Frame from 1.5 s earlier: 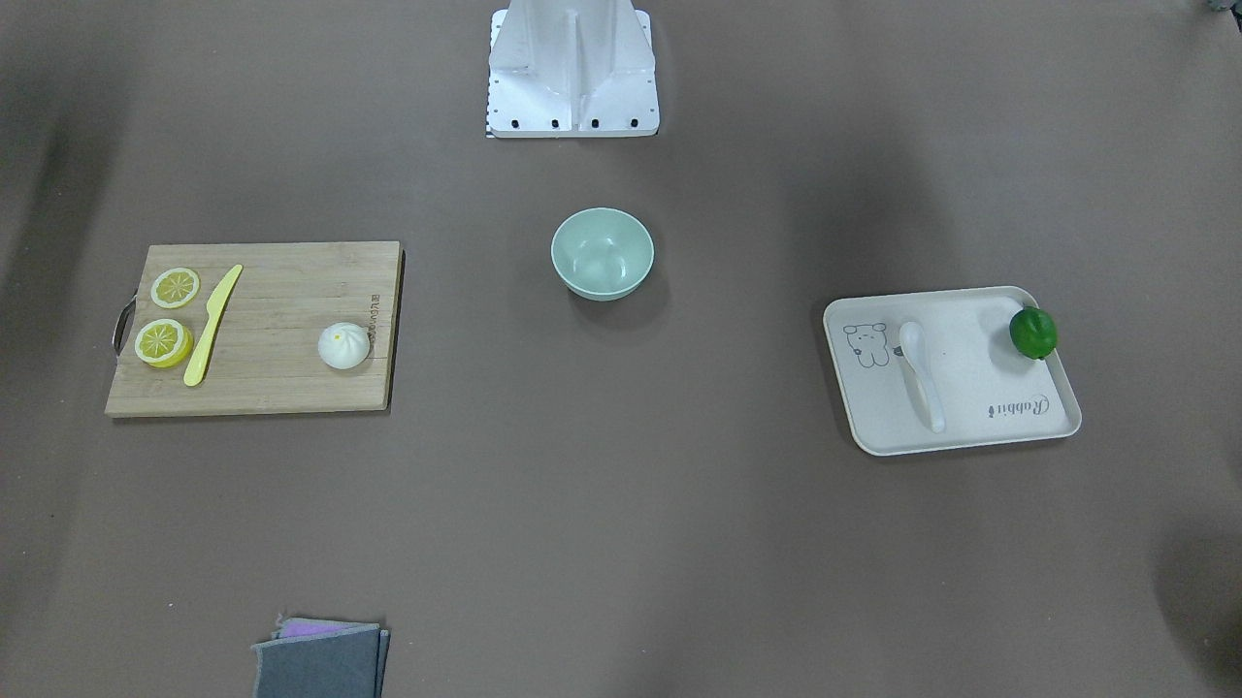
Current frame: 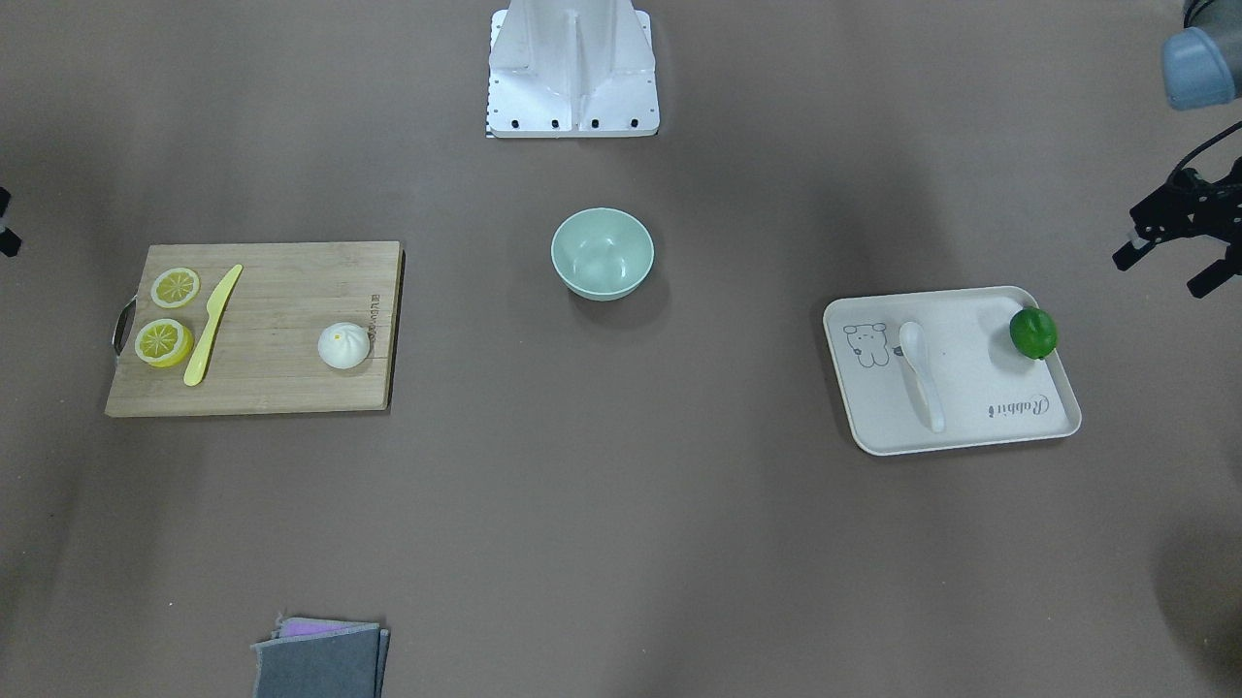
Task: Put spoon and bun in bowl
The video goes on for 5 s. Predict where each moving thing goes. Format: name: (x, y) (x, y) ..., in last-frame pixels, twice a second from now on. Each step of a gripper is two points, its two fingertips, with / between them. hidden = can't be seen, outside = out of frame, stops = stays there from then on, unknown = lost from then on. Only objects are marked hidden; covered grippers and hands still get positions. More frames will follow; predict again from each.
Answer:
robot's left gripper: (1192, 293)/(1121, 267) (1096, 325)/(1026, 311) (1011, 338)/(943, 332) (970, 351)/(905, 350) (956, 392)/(895, 392) (957, 401)/(903, 400) (962, 398)/(914, 398) (952, 404)/(924, 405) stops
robot's right gripper: (11, 247)/outside (183, 291)/(100, 297) (285, 294)/(209, 296) (314, 291)/(239, 292) stops

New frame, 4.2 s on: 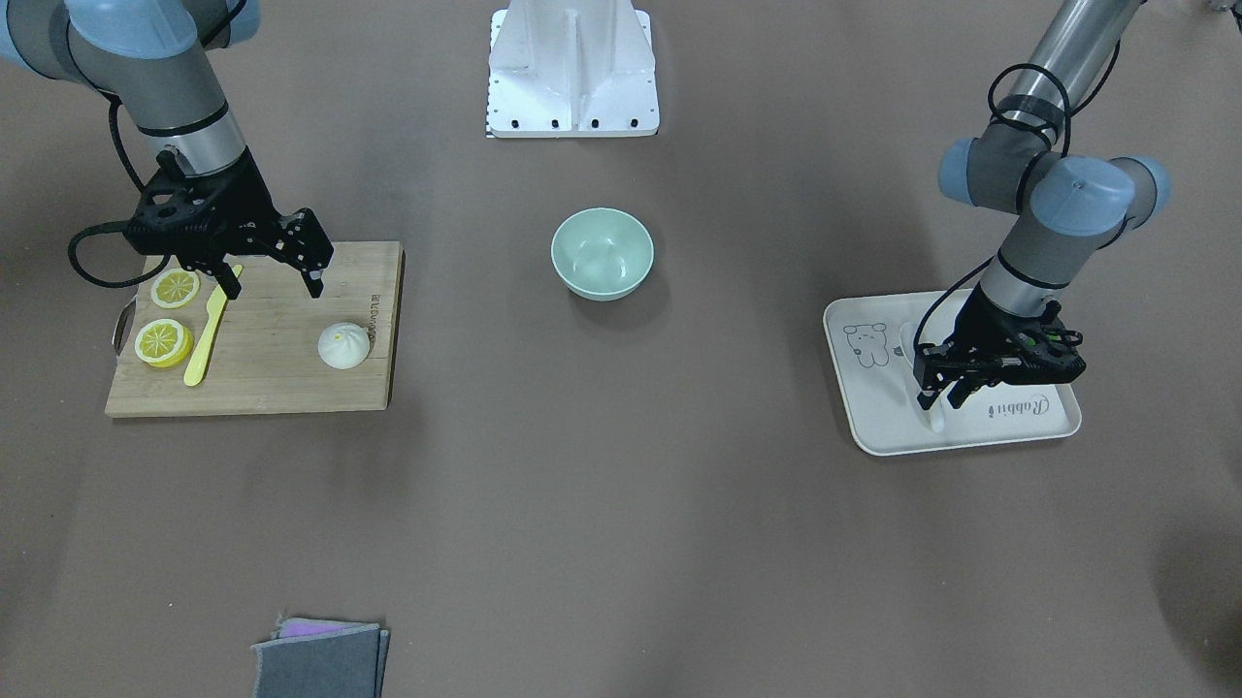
white spoon: (920, 374) (920, 373) (920, 371) (872, 347) (782, 305) (668, 259) (630, 252) (624, 261) (618, 271) stops
robot's left gripper: (950, 405)/(922, 406) (948, 405)/(920, 405) (941, 405)/(922, 405) (919, 392)/(907, 391) (838, 340)/(825, 340) (676, 289)/(663, 290) (643, 272)/(630, 272) (634, 263)/(622, 263) (644, 256)/(606, 256) (745, 280)/(675, 273) (957, 309)/(881, 294)
robot's right gripper: (315, 292)/(240, 294) (316, 292)/(240, 294) (316, 292)/(241, 293) (316, 291)/(241, 292) (318, 290)/(242, 292) (321, 289)/(245, 291) (322, 289)/(247, 291) (322, 289)/(247, 291) (322, 289)/(247, 291) (323, 292)/(248, 293) (341, 326)/(267, 322)

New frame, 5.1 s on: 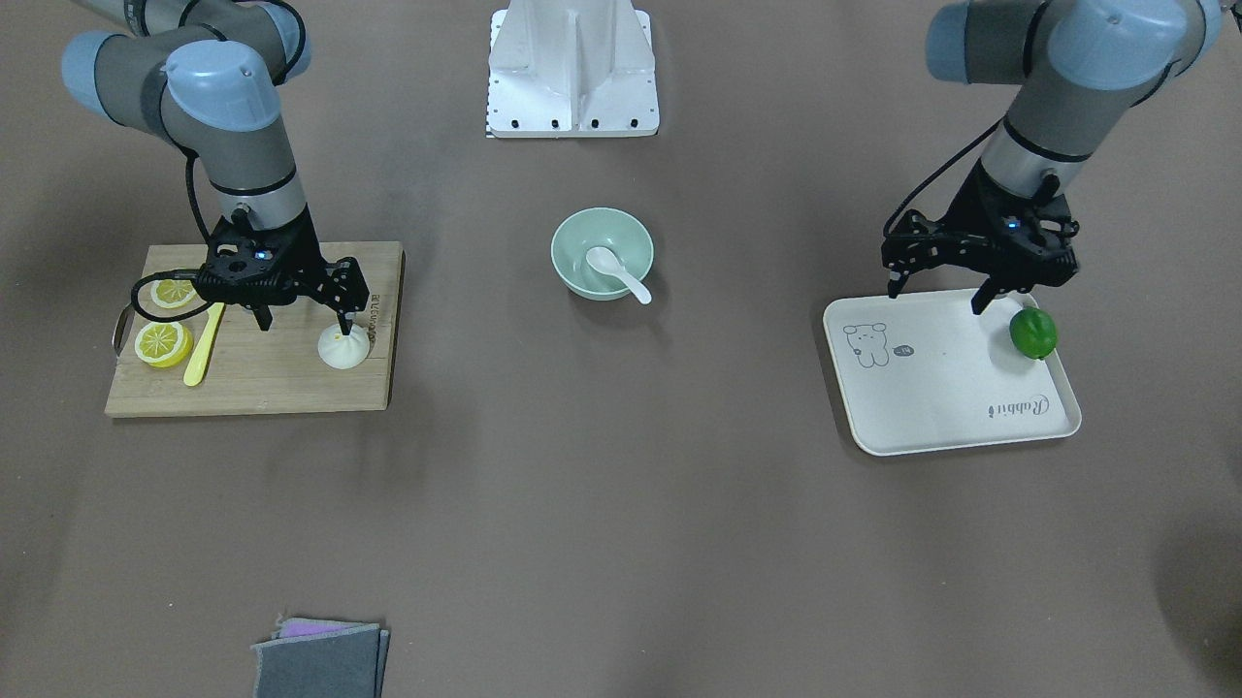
white bun: (344, 345) (344, 345) (344, 345) (344, 345) (430, 315) (523, 282) (591, 258) stops
robot's left gripper: (970, 310)/(893, 294) (996, 311)/(918, 295) (995, 312)/(917, 296) (991, 313)/(913, 297) (989, 312)/(912, 297) (986, 313)/(909, 297) (983, 314)/(907, 299) (981, 311)/(905, 296) (1029, 296)/(954, 282) (1190, 290)/(1109, 277) outside/(1226, 247)
robot's right gripper: (344, 329)/(271, 325) (357, 345)/(298, 342) (361, 343)/(314, 340) (349, 340)/(335, 339) (425, 316)/(411, 314) (566, 265)/(558, 263) (594, 251)/(584, 248) (613, 237)/(555, 223) (463, 239)/(379, 239) (201, 250)/(100, 258) outside

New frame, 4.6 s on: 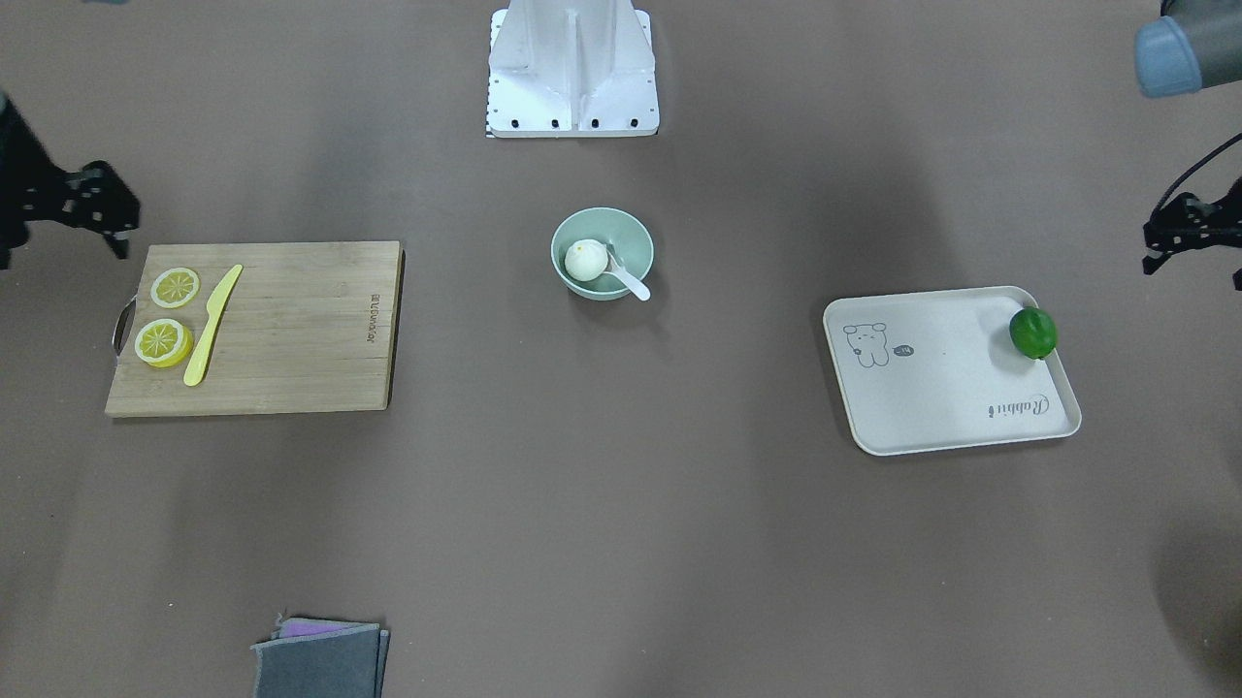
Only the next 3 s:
robot's left gripper: (1235, 285)/(1151, 270) outside/(1236, 239) outside outside stops
robot's right gripper: (121, 250)/(14, 260) outside outside outside outside stops

